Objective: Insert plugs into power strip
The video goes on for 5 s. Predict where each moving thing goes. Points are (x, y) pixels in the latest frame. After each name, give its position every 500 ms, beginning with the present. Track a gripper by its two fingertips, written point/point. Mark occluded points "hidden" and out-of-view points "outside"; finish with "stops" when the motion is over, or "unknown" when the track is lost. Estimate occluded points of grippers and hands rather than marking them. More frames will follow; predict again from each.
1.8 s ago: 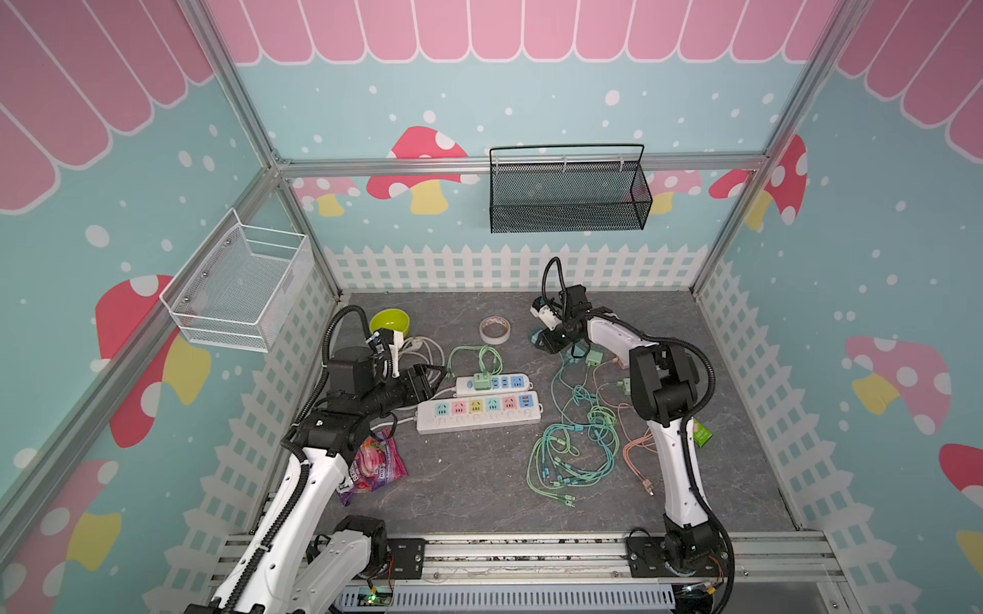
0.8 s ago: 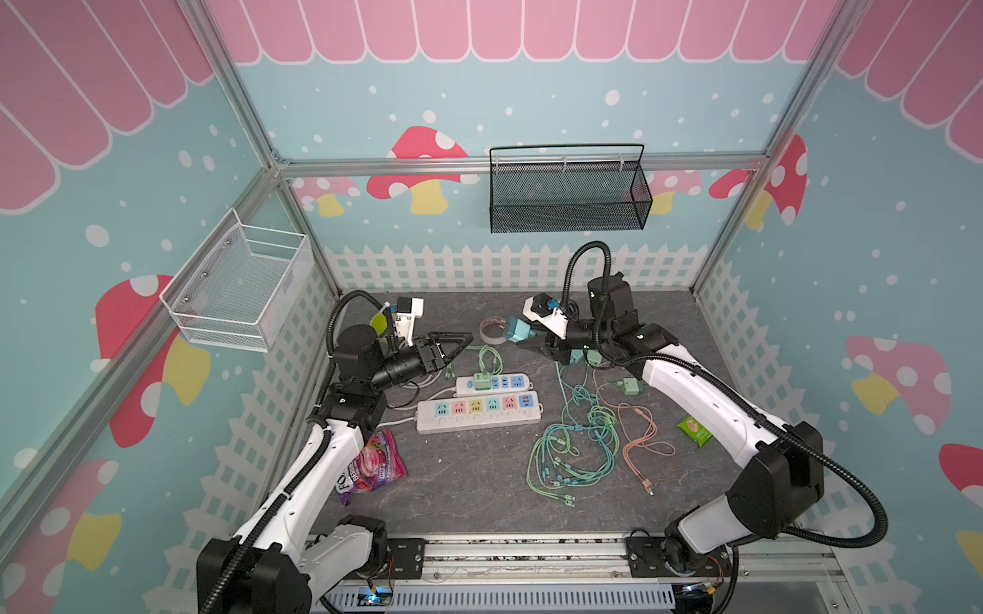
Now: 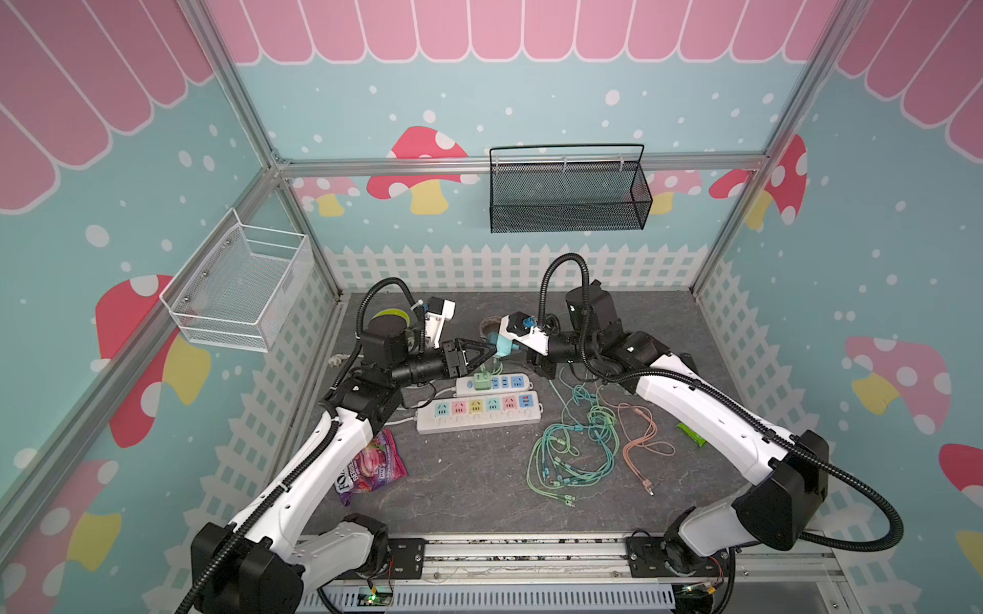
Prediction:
teal charger plug: (502, 345) (502, 350) (504, 344) (508, 340) (510, 342) (511, 344) (513, 321) (521, 284) (497, 253) (490, 270) (500, 312)
robot's left gripper: (486, 352)/(495, 350) (489, 351)/(493, 350) (490, 348)/(494, 347) (496, 340)/(497, 340) (498, 342)/(500, 344) (502, 350)/(503, 352) (498, 351)/(502, 358) (466, 358)/(479, 362) (444, 373)/(462, 372) (431, 380)/(450, 376) (431, 388)/(450, 383)
robot's right gripper: (501, 358)/(504, 340) (501, 362)/(504, 344) (525, 371)/(537, 339) (522, 391)/(529, 374) (516, 365)/(520, 351) (510, 351)/(510, 340) (509, 347)/(509, 341) (520, 290)/(524, 281) (498, 245)/(503, 239) (489, 272)/(495, 269) (500, 322)/(506, 320)

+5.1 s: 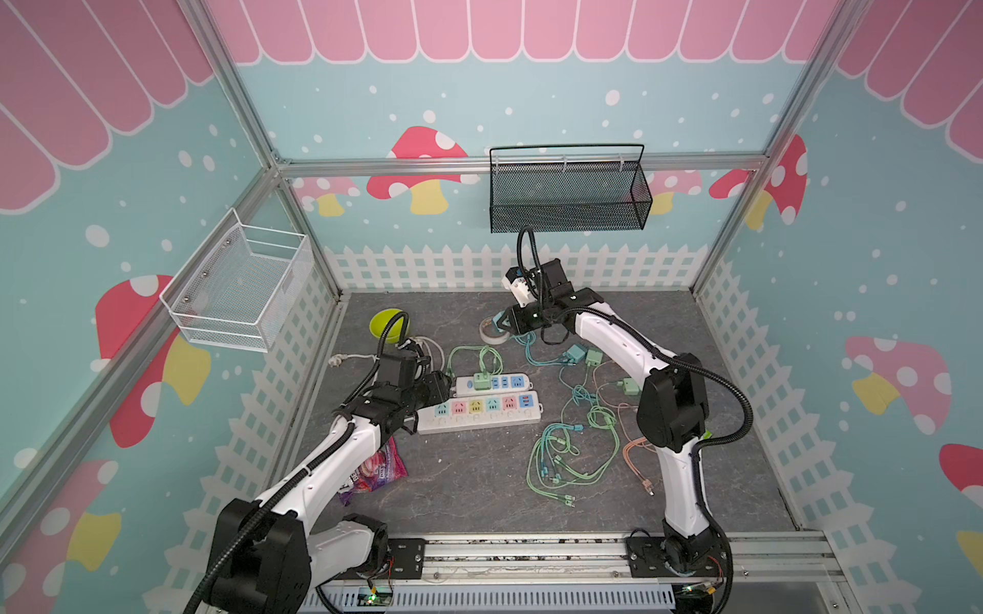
teal charger plug: (502, 321) (511, 338) (510, 352) (508, 367) (506, 371) stops
robot's left gripper: (431, 386)/(450, 381) (438, 380)/(455, 374) (447, 383)/(460, 380) (451, 385)/(460, 382) stops
robot's right gripper: (499, 324)/(507, 321) (508, 344)/(517, 342) (505, 361)/(514, 359) (506, 372)/(515, 370) (503, 375)/(512, 373) (503, 375)/(512, 373) (501, 375)/(510, 374) (501, 376)/(510, 374) stops

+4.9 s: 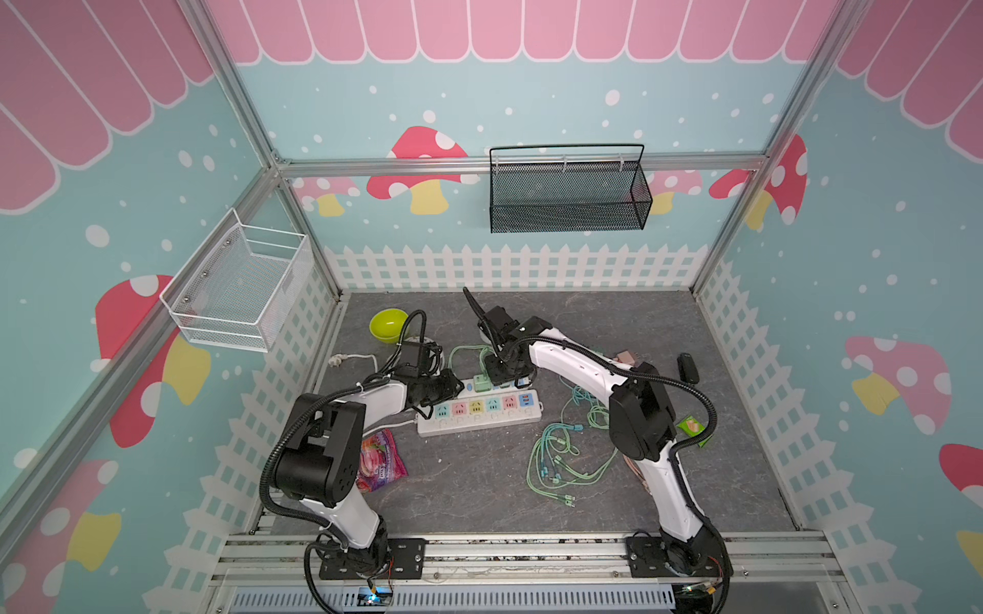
robot's left gripper: (456, 389)/(463, 386) (456, 387)/(463, 384) (455, 386)/(462, 383) (453, 382)/(460, 379) (441, 374)/(455, 369) (431, 371)/(450, 365) (429, 373)/(448, 368) stops
robot's right gripper: (494, 378)/(509, 374) (495, 388)/(513, 383) (487, 395)/(504, 390) (481, 399)/(491, 392) (539, 355)/(553, 350) (601, 372)/(623, 374) (606, 383)/(626, 386) (609, 382)/(630, 387) (616, 386)/(636, 392) (622, 372)/(645, 369) (622, 384)/(634, 365)

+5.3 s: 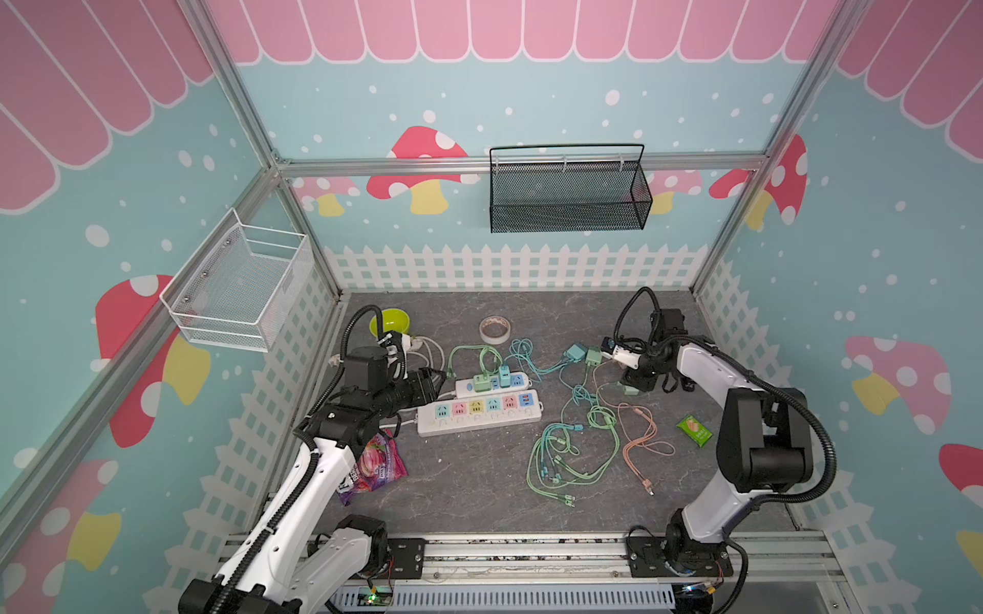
light green charger plug: (630, 385) (630, 385) (630, 385) (631, 387) (634, 387) (624, 382) (611, 358) (613, 312) (585, 342) stops
robot's left gripper: (425, 379)/(444, 376) (423, 379)/(442, 376) (421, 378)/(440, 376) (420, 377)/(440, 375) (420, 375)/(439, 373) (420, 374)/(439, 372) (431, 370)/(449, 368) (456, 371)/(474, 372) (501, 365)/(519, 371) (548, 353)/(566, 364) (568, 350)/(587, 361)
robot's right gripper: (622, 383)/(629, 365) (620, 391)/(626, 375) (627, 394)/(633, 379) (629, 395)/(636, 380) (632, 393)/(638, 383) (617, 386)/(626, 379) (603, 354)/(613, 351) (607, 301)/(615, 303) (583, 332)/(590, 339) stops

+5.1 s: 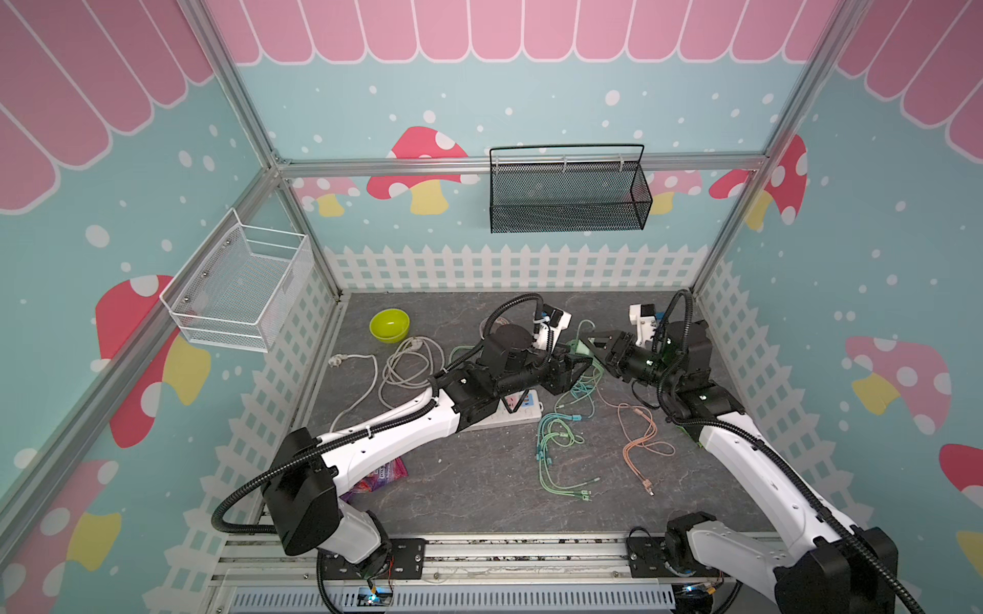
light green charger plug: (582, 348) (582, 350) (581, 349) (568, 340) (568, 337) (573, 340) (573, 342) (573, 344) (566, 352) (556, 352) (538, 371)
robot's left gripper: (572, 349)/(591, 361) (576, 347)/(591, 356) (577, 351)/(585, 355) (556, 341)/(563, 343) (558, 342)/(561, 343) (564, 343)/(566, 344) (565, 345)/(566, 347) (565, 348)/(567, 349) (557, 349)/(560, 352) (488, 353)/(501, 354) (448, 387)/(464, 384)
robot's right gripper: (582, 337)/(587, 345) (581, 336)/(585, 344) (579, 337)/(585, 344) (575, 340)/(585, 339) (578, 352)/(579, 342) (581, 353)/(578, 342) (579, 345)/(576, 337) (576, 344)/(574, 338) (571, 348)/(570, 343) (562, 346)/(564, 342) (543, 364)/(547, 359)

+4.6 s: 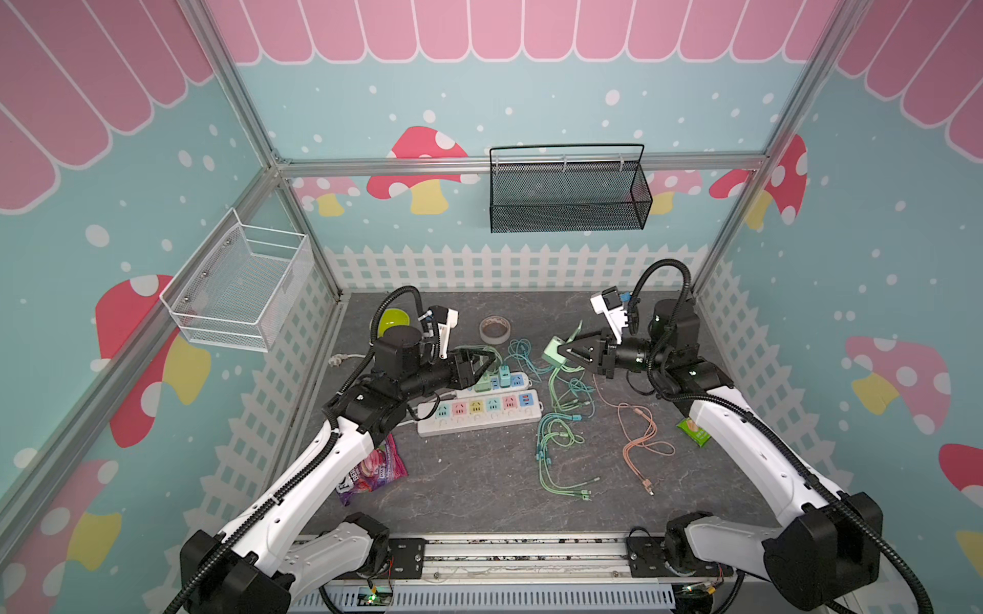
light green charger plug: (555, 352) (536, 374) (527, 368) (530, 338) (530, 310) (529, 284) (530, 277) (534, 310) (537, 344) (533, 362) (525, 373)
robot's left gripper: (480, 356)/(493, 357) (446, 389)/(462, 386) (440, 394)/(456, 390) (436, 394)/(452, 389) (435, 395)/(451, 390) (434, 396)/(450, 392) (436, 397)/(452, 393) (438, 401)/(453, 396) (441, 398)/(456, 393) (449, 388)/(461, 383) (454, 391)/(463, 386)
robot's right gripper: (558, 348)/(561, 344) (539, 366)/(543, 361) (525, 367)/(530, 362) (526, 338)/(532, 333) (519, 303)/(525, 296) (520, 269)/(526, 262) (521, 268)/(528, 261) (527, 333)/(531, 327) (537, 338)/(541, 331) (536, 363)/(539, 355) (524, 372)/(527, 364)

